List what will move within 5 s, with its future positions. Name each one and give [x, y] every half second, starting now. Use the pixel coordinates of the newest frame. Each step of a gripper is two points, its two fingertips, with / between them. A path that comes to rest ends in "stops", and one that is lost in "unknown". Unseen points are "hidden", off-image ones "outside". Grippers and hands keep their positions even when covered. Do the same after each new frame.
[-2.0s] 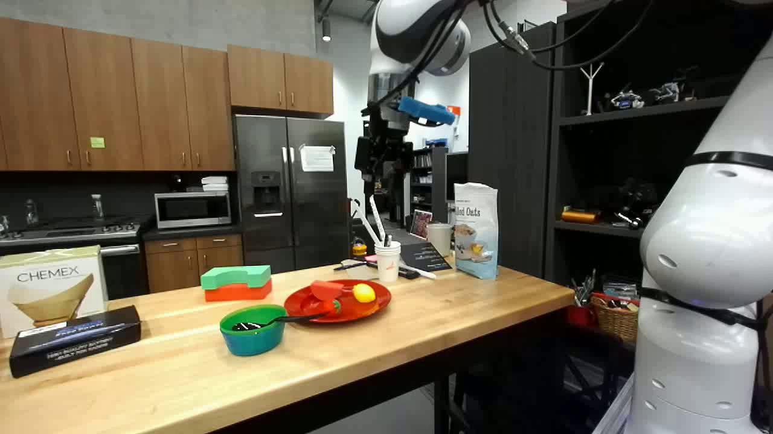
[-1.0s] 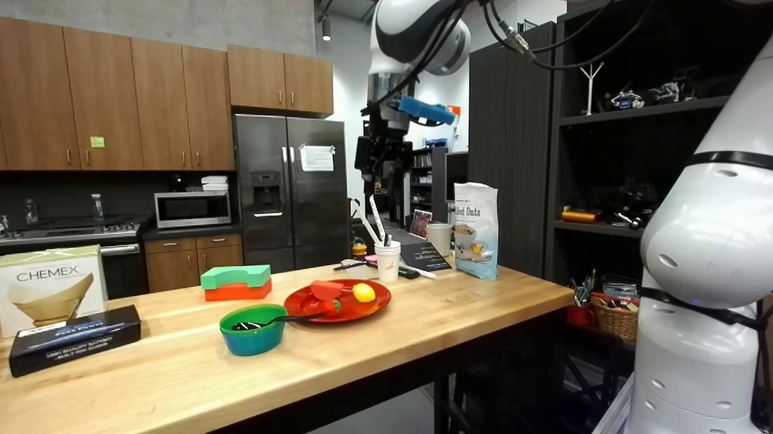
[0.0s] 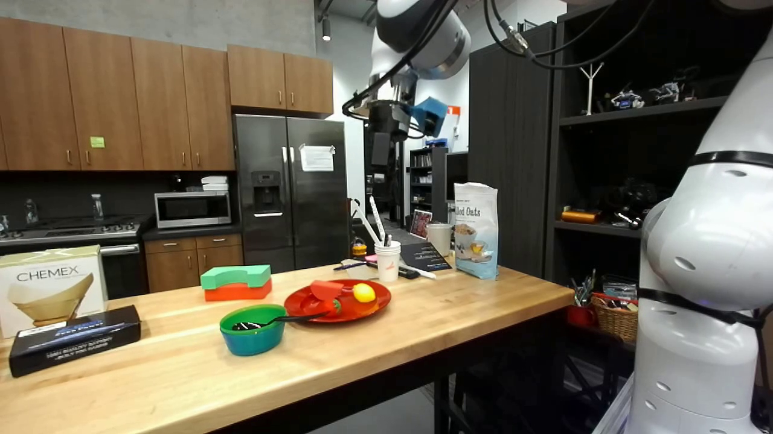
gripper: [383, 203]/[377, 201] [383, 205]/[380, 203] [380, 210]/[384, 208] [383, 214]/[394, 210] [383, 215]/[396, 210] [359, 208]/[365, 210] [346, 218]/[353, 218] [291, 254]/[293, 255] [276, 273]/[277, 274] [276, 280]/[278, 282] [284, 287]/[288, 292]

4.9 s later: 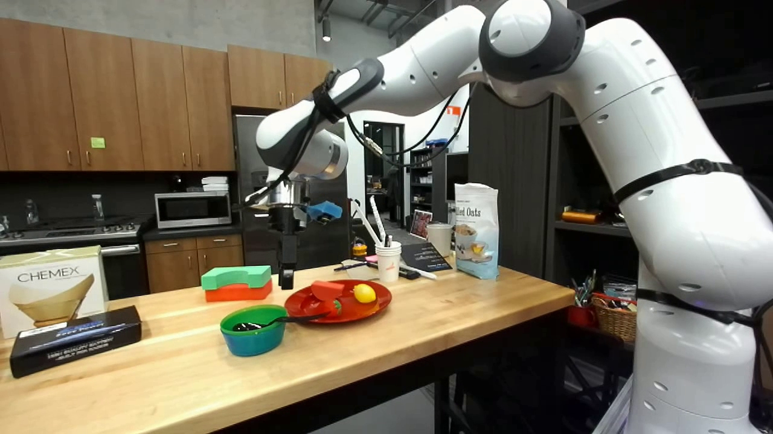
stacked green and blue bowls: [254, 330] [254, 330] [254, 330] [254, 330] [256, 331] [261, 327] [271, 322] [289, 307] [313, 296] [351, 294] [336, 302]
black slotted spatula: [275, 322] [275, 322] [275, 322] [276, 321] [285, 306] [289, 298] [298, 292] [316, 280] [338, 270] [374, 268] [362, 272]
gripper: [284, 286]/[288, 290] [278, 287]/[279, 295] [267, 310]/[266, 321] [262, 323]/[261, 331] [261, 324]/[261, 326] [262, 319]/[261, 319] [272, 314]/[272, 315] [285, 303]/[285, 304] [316, 290]/[316, 290] [354, 290]/[353, 291] [346, 291]/[346, 292]

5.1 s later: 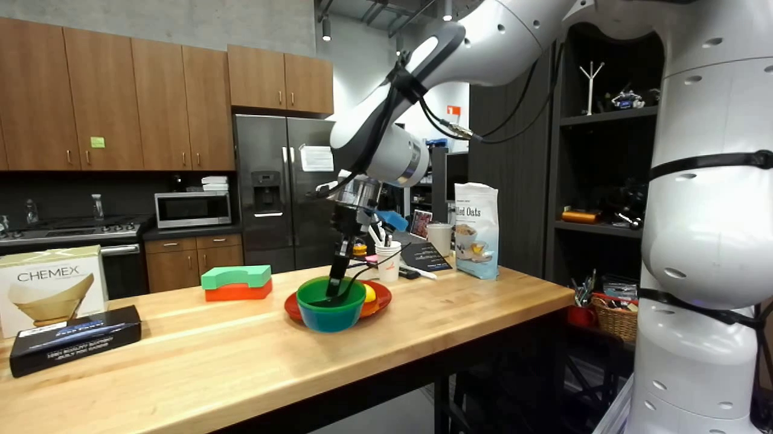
stacked green and blue bowls: [331, 304] [302, 352] [302, 351] [326, 264] [323, 258] [310, 278] [301, 284] [307, 291] [312, 298] stops
black slotted spatula: [358, 274] [327, 316] [325, 315] [343, 240] [338, 239] [325, 258] [319, 263] [330, 273] [341, 283] stops
gripper: [331, 297]/[331, 298] [298, 346]/[298, 348] [297, 343]/[298, 345] [325, 254]/[325, 254] [319, 260]/[320, 260] [305, 278]/[305, 278] [297, 280]/[298, 280] [303, 287]/[304, 288] [302, 289]/[303, 291] [297, 283]/[301, 289] [303, 257]/[309, 264]

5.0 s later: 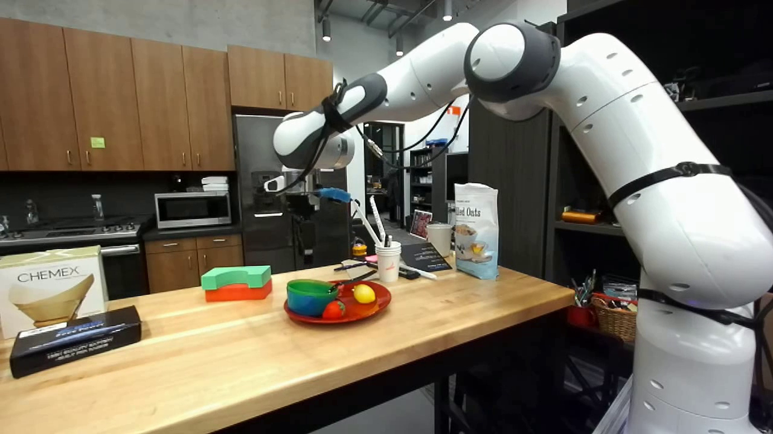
gripper: [303, 257]/[309, 264] [321, 268]/[327, 275] [338, 279]/[346, 287] [346, 272]/[356, 282] [348, 266]/[360, 279] [339, 271]/[352, 285] [338, 271]/[351, 286] [343, 268]/[356, 284] [349, 270]/[361, 288] stops

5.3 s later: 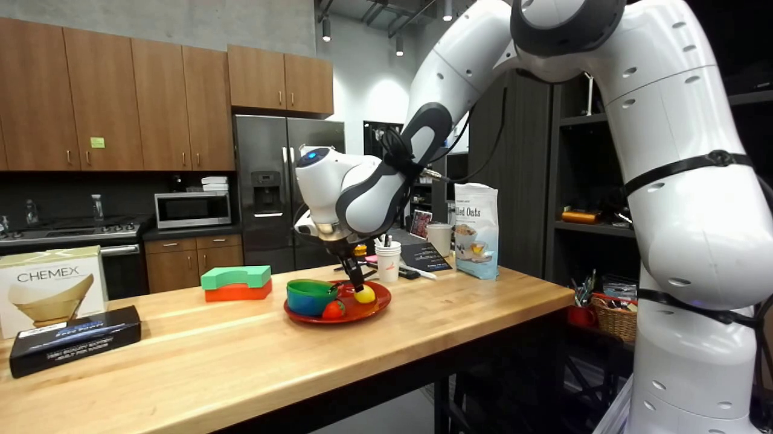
gripper: [350, 272]/[360, 289] [353, 281]/[355, 286] [354, 283]/[354, 284] [355, 281]/[355, 281] [364, 275]/[364, 276] [366, 275]/[366, 276] [365, 271]/[366, 271] [364, 270]/[364, 271] [364, 270]/[364, 271] [350, 274]/[351, 275] [354, 271]/[354, 272]

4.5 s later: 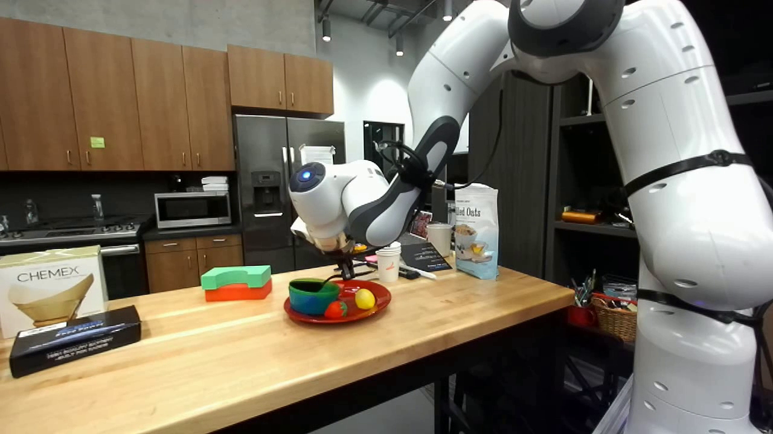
gripper: [351, 274]/[351, 275] [353, 271]/[354, 272] [354, 269]/[354, 270] [352, 268]/[352, 269] [354, 255]/[354, 256] [351, 251]/[352, 252] [348, 255]/[349, 256] [345, 271]/[346, 272] [346, 272]/[347, 273] [346, 272]/[347, 273] [343, 268]/[349, 279]

